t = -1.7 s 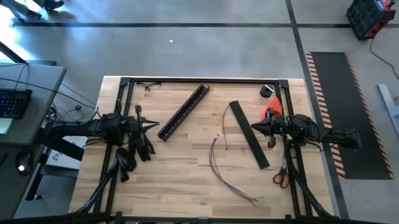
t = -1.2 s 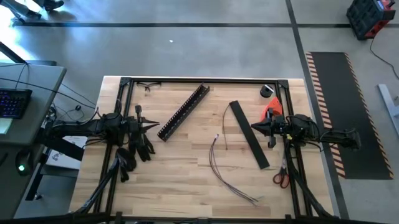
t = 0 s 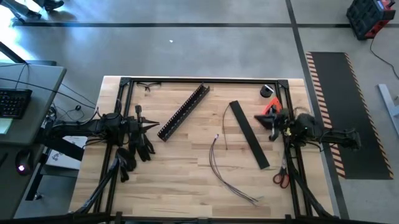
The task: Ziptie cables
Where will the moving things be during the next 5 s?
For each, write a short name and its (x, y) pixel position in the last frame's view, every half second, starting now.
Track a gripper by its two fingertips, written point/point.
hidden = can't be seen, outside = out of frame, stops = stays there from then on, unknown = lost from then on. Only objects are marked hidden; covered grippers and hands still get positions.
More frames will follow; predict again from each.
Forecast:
flat black plastic strip: (249, 135) (249, 135) (249, 135) (249, 135) (249, 135) (249, 135) (248, 134) (247, 134) (233, 140) (216, 148) (199, 155)
robot's right gripper: (255, 115)/(255, 115) (264, 96)/(264, 96) (238, 103)/(240, 101) (237, 137)/(244, 127) (244, 139)/(254, 131) (243, 135)/(253, 128) (243, 138)/(252, 132) (245, 138)/(251, 134) (243, 139)/(249, 134) (232, 144)/(235, 137) (211, 156)/(208, 148)

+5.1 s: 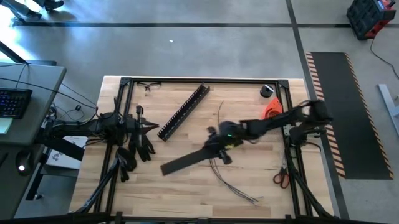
flat black plastic strip: (196, 157) (174, 169) (164, 167) (160, 162) stops
robot's left gripper: (159, 126)/(159, 126) (159, 126)/(159, 126) (159, 126)/(159, 126) (159, 125)/(159, 125) (159, 125)/(159, 125) (160, 126)/(160, 126) (160, 126)/(160, 126) (159, 117)/(159, 117) stops
robot's right gripper: (206, 158)/(202, 150) (183, 163)/(175, 158) (171, 161)/(163, 157) (168, 162)/(158, 155) (179, 153)/(169, 146) (205, 148)/(199, 146) (216, 143)/(215, 143) (216, 140)/(215, 139) (214, 137)/(213, 135) (218, 141)/(214, 135) (220, 145)/(217, 139)

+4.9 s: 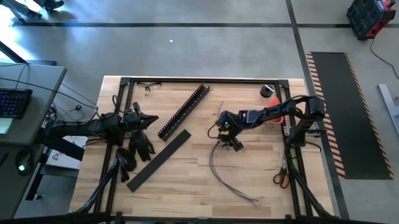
bundle of thin cables: (221, 178) (214, 166) (207, 154) (201, 142) (198, 134) (194, 121) (193, 107) (202, 108) (208, 120) (214, 132) (221, 130)
robot's left gripper: (159, 117)/(159, 117) (159, 117)/(159, 117) (158, 114)/(159, 115) (179, 111)/(181, 121) (199, 99)/(206, 107) (190, 96)/(197, 102) (186, 93)/(191, 98) (188, 97)/(191, 100) (191, 116)/(191, 116) (195, 137)/(195, 137) (201, 135)/(201, 135)
robot's right gripper: (221, 145)/(217, 139) (218, 142)/(217, 141) (199, 127)/(199, 127) (203, 108)/(203, 108) (207, 103)/(207, 103) (213, 103)/(213, 103) (226, 107)/(226, 107) (239, 112)/(239, 112) (247, 118)/(247, 118) (255, 127)/(255, 127) (261, 129)/(261, 129)

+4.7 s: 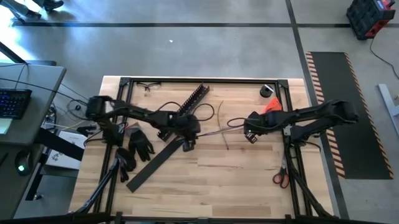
bundle of thin cables: (217, 132) (224, 129) stops
robot's left gripper: (197, 138)/(197, 138) (200, 134)/(200, 135) (191, 126)/(192, 131) (197, 123)/(198, 128) (202, 131)/(202, 137) (207, 134)/(207, 139) (218, 147)/(217, 152) (218, 144)/(217, 150) (221, 136)/(220, 141) (217, 141)/(215, 146) (213, 153)/(212, 158)
robot's right gripper: (257, 128)/(257, 128) (261, 131)/(261, 131) (258, 130)/(261, 125) (234, 140)/(234, 133) (227, 148)/(229, 143) (227, 149)/(227, 148) (229, 150)/(229, 150) (235, 148)/(235, 145) (231, 149)/(231, 143) (226, 154)/(225, 148) (225, 145)/(222, 142)

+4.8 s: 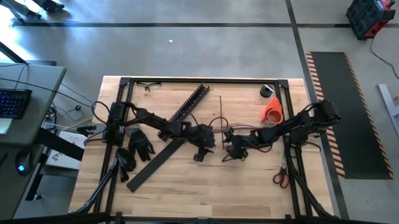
robot's left gripper: (215, 147)/(213, 152) (213, 156)/(211, 160) (212, 156)/(211, 161) (212, 149)/(211, 154) (219, 140)/(219, 145) (226, 140)/(226, 145) (224, 141)/(225, 144) (224, 137)/(224, 141) (223, 135)/(224, 139) (227, 137)/(227, 140) (227, 143)/(227, 143)
robot's right gripper: (225, 146)/(222, 142) (222, 144)/(220, 143) (219, 145)/(219, 145) (221, 143)/(221, 143) (223, 141)/(223, 141) (222, 143)/(222, 143) (223, 142)/(223, 142) (223, 143)/(223, 143) (223, 143)/(223, 143) (224, 144)/(224, 144) (227, 149)/(227, 149)

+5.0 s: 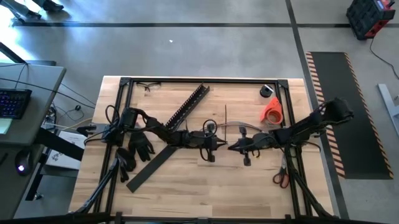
thin zip tie: (226, 124) (226, 125) (226, 126) (226, 126) (226, 126) (225, 124) (223, 119) (222, 115) (224, 113) stops
robot's left gripper: (227, 142)/(227, 142) (227, 145)/(227, 145) (227, 148)/(227, 148) (226, 148)/(226, 148) (226, 148)/(226, 148) (225, 145)/(225, 145) (224, 125)/(224, 125) (220, 119)/(220, 119) stops
robot's right gripper: (228, 149)/(228, 149) (222, 145)/(222, 145) (223, 143)/(223, 143) (230, 120)/(230, 120) (227, 117)/(229, 113) (226, 115)/(226, 115) (217, 110)/(217, 110) (218, 105)/(218, 105) (219, 108)/(219, 108) (229, 100)/(230, 98) (228, 108)/(231, 104)

